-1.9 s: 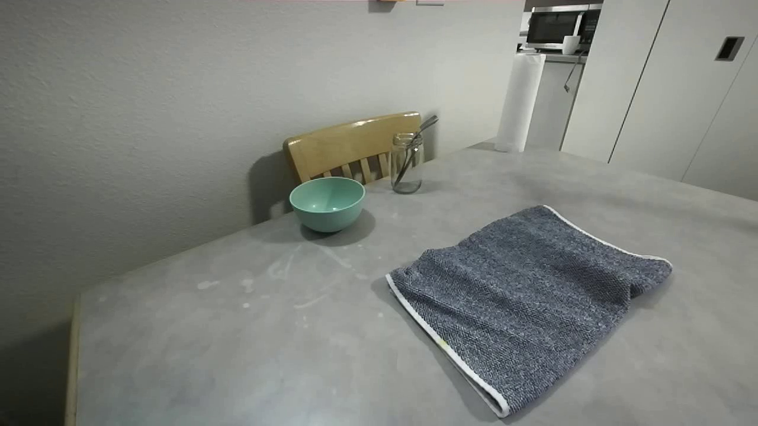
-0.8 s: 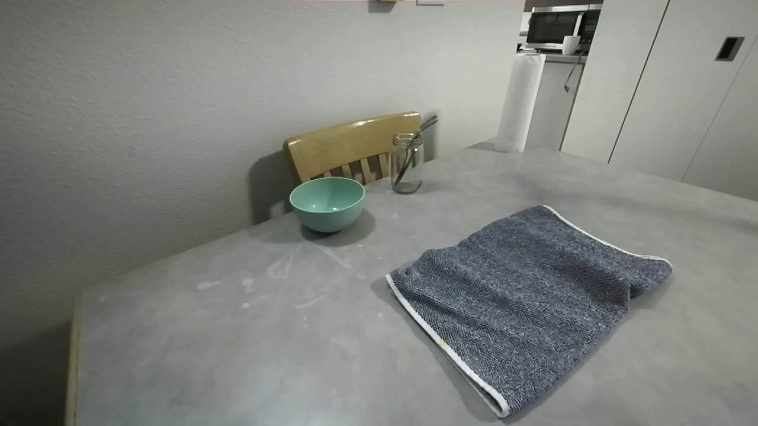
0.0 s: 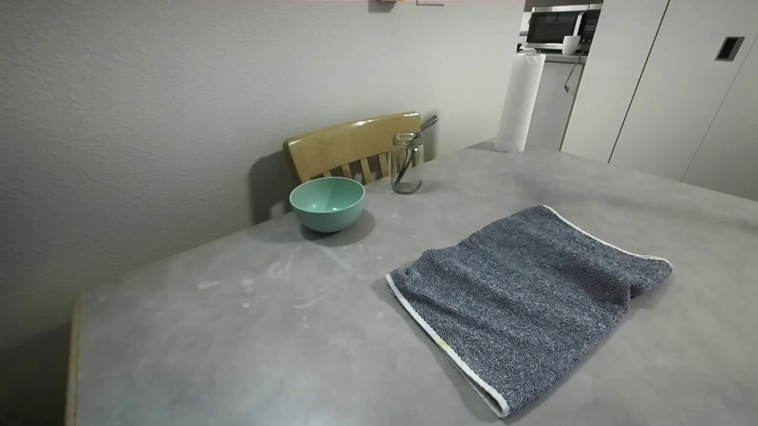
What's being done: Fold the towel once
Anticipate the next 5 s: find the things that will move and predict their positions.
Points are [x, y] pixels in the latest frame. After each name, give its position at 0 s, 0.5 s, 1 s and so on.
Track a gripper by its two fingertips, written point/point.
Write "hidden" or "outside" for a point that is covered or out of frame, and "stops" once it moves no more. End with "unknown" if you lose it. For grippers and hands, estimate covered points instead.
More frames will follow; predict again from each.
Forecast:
gripper: outside outside [744, 111]/[722, 135] [728, 113]/[688, 144] [607, 184]/[565, 215] [586, 196]/[547, 227] [557, 209]/[508, 244] [524, 232]/[473, 268] [523, 235]/[472, 271] [507, 260]/[458, 297] [478, 290]/[430, 329]

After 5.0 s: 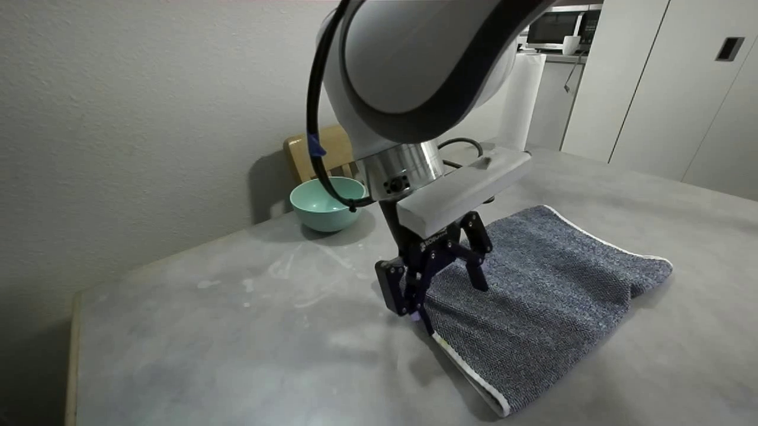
blue towel with white edges: [527, 297] [527, 297] [527, 297] [527, 297] [527, 297] [527, 297] [527, 297] [528, 296] [526, 296] [511, 297] [489, 298]
gripper: [478, 290]/[430, 329] [473, 282]/[430, 326] [469, 287]/[430, 334] [461, 275]/[424, 324] [466, 284]/[432, 333] [470, 291]/[438, 340] [467, 295]/[439, 338] [464, 303]/[445, 332] [457, 314]/[452, 321] [435, 315]/[432, 321] [410, 314]/[408, 319]

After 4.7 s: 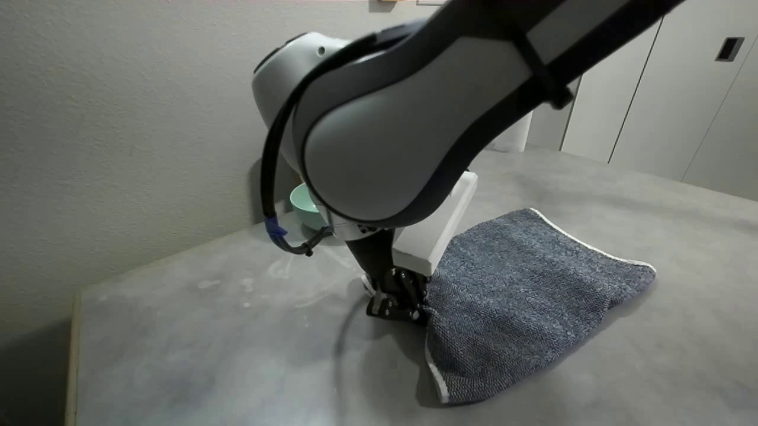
blue towel with white edges: [502, 298] [483, 297] [487, 286] [499, 281] [511, 275] [519, 269] [520, 263] [525, 259] [534, 256] stops
gripper: [425, 316]/[422, 321] [404, 306]/[403, 312] [405, 277]/[405, 281] [424, 259]/[424, 263] [457, 237]/[458, 240] [487, 223]/[487, 227] [504, 208]/[504, 212] [517, 200]/[517, 203] [544, 197]/[544, 200] stops

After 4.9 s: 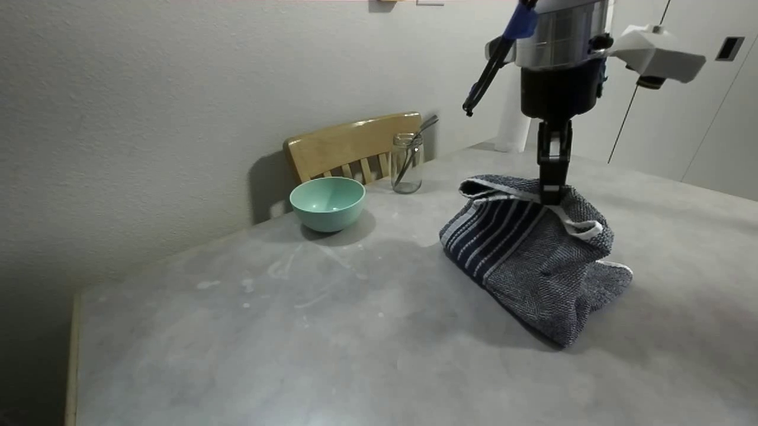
blue towel with white edges: [539, 254] [539, 254] [539, 244] [540, 234] [561, 232] [564, 242] [561, 256] [554, 259] [553, 252] [558, 261] [559, 270]
gripper: [548, 197]/[548, 201] [548, 198]/[548, 201] [546, 202]/[546, 205] [557, 179]/[559, 179] [584, 180]/[587, 178] [585, 192]/[586, 189] [586, 216]/[587, 213] [571, 211]/[572, 208] [565, 200]/[567, 196] [566, 203]/[575, 182] [565, 169]/[584, 138]

